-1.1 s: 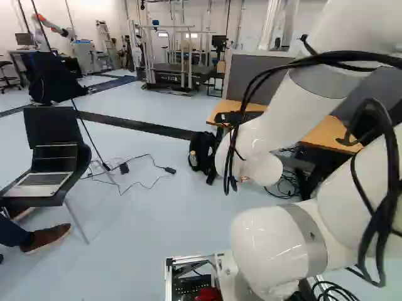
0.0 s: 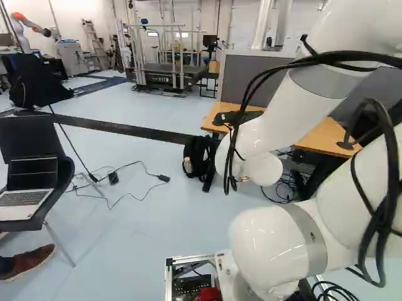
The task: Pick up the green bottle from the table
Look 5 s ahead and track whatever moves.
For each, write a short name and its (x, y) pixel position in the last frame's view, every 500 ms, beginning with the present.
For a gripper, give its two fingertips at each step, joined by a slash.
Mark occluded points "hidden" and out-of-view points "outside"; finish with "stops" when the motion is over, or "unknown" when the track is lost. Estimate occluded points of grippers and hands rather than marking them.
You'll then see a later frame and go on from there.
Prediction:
green bottle with orange cap: hidden hidden (227, 103) (215, 107) (209, 111) (208, 116) (207, 123) (210, 127) stops
robot's right gripper: (204, 135)/(232, 134) (204, 135)/(232, 134) (204, 135)/(232, 134) (204, 135)/(232, 134) (204, 135)/(232, 134) (204, 135)/(232, 134) (204, 135)/(232, 134) (202, 133)/(228, 132) (195, 128)/(220, 127) stops

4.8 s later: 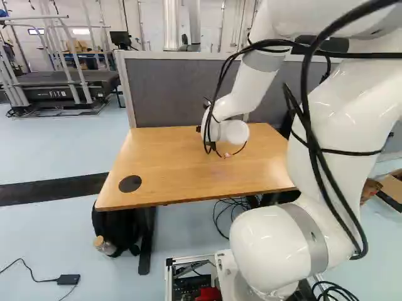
green bottle with orange cap: (210, 127) (210, 127) (210, 127) (210, 125) (211, 121) (213, 118) (215, 120) (217, 124) (220, 134) (223, 144) (224, 147)
robot's right gripper: (198, 127)/(221, 128) (194, 125)/(216, 125) (200, 125)/(209, 125) (204, 122)/(205, 122) (205, 117)/(206, 117) (207, 115)/(208, 115) (209, 115)/(209, 115) (210, 118)/(211, 118) (214, 126)/(214, 126) (216, 132)/(217, 132) (217, 133)/(217, 133)

